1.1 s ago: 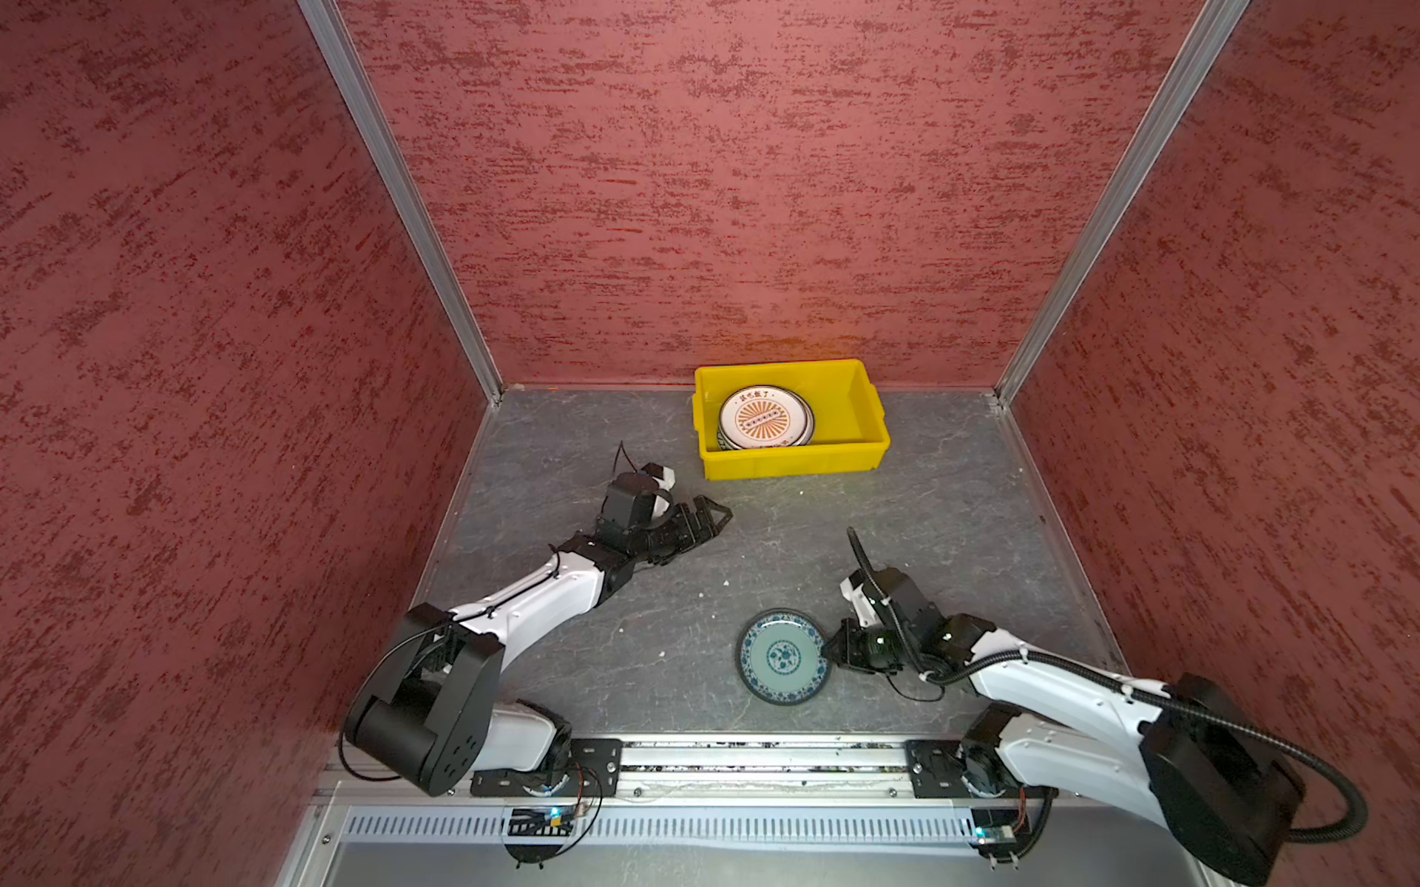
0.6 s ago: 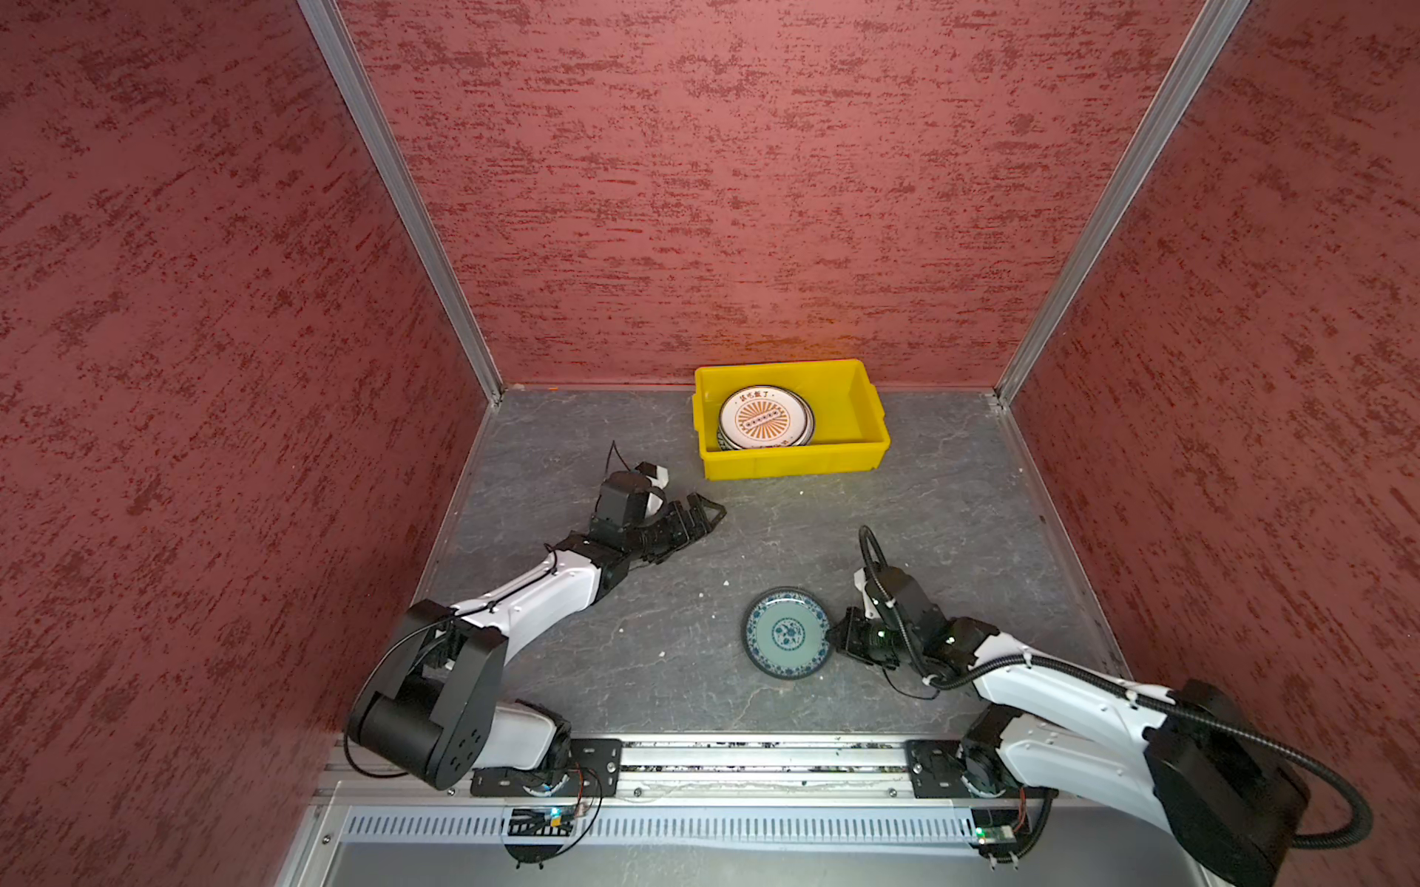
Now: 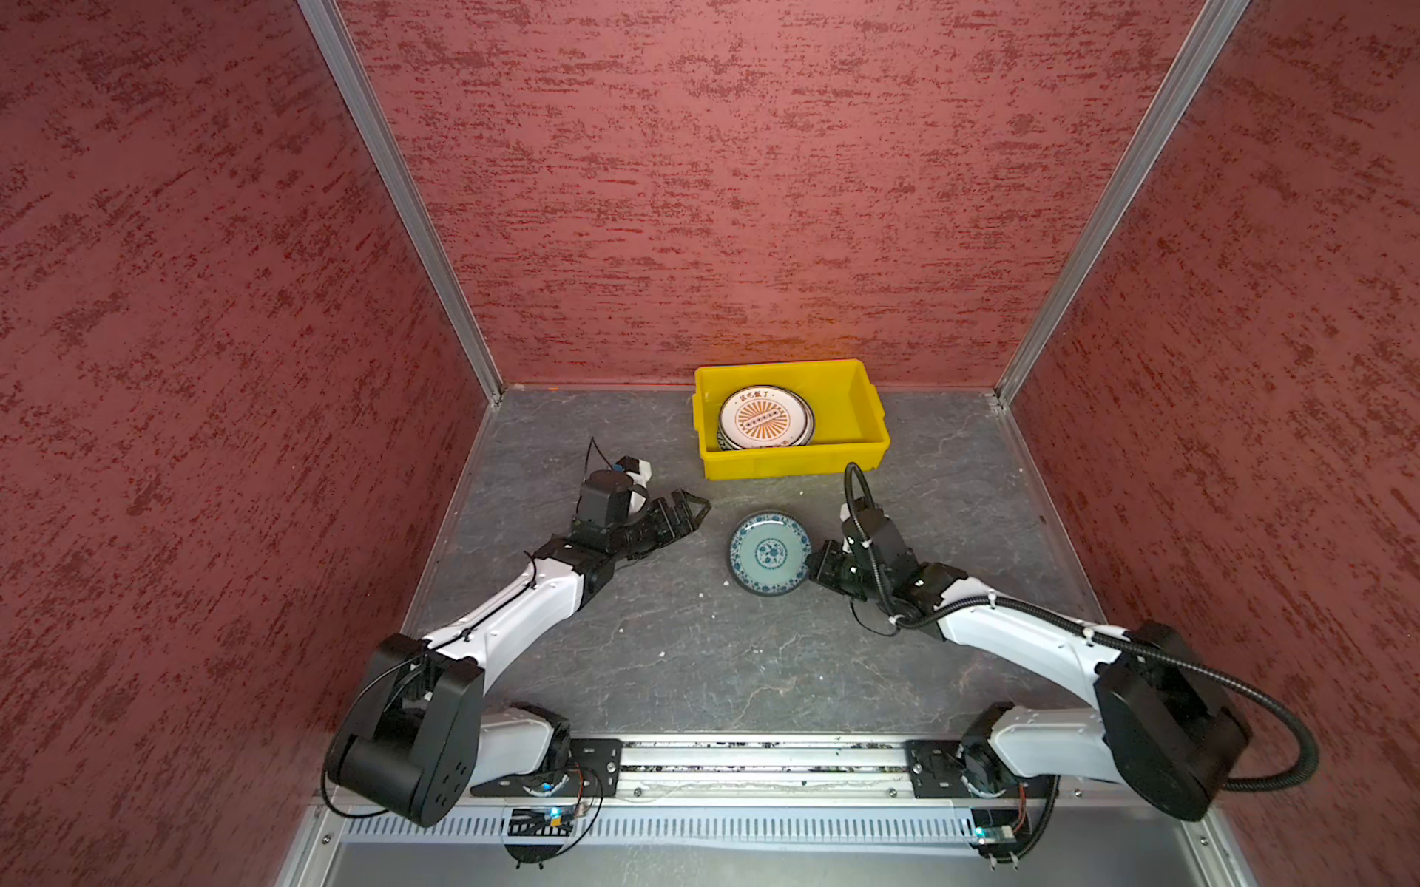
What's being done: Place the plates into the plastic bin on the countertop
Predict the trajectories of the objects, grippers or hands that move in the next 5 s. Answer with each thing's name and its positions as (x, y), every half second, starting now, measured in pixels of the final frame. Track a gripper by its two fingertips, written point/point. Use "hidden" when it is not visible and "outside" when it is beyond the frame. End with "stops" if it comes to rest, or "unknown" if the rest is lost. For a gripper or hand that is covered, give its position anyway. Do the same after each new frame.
blue-green patterned plate: (770, 554) (763, 470) (768, 396) (768, 398) (764, 407) stops
robot's left gripper: (672, 525)/(708, 505) (643, 526)/(678, 503) (629, 535)/(664, 511) (613, 534)/(651, 512) (588, 534)/(628, 509) (539, 525)/(580, 494) (514, 540)/(563, 515) (524, 515)/(577, 498) (547, 500)/(602, 493) (545, 495)/(600, 487) (540, 495)/(593, 486)
robot's right gripper: (808, 560)/(810, 561) (803, 477)/(805, 478) (805, 390)/(807, 391) (800, 402)/(802, 403) (783, 389)/(809, 401) (853, 386)/(900, 403) (938, 494)/(996, 516) (954, 497)/(1011, 518) (933, 490)/(988, 501) stops

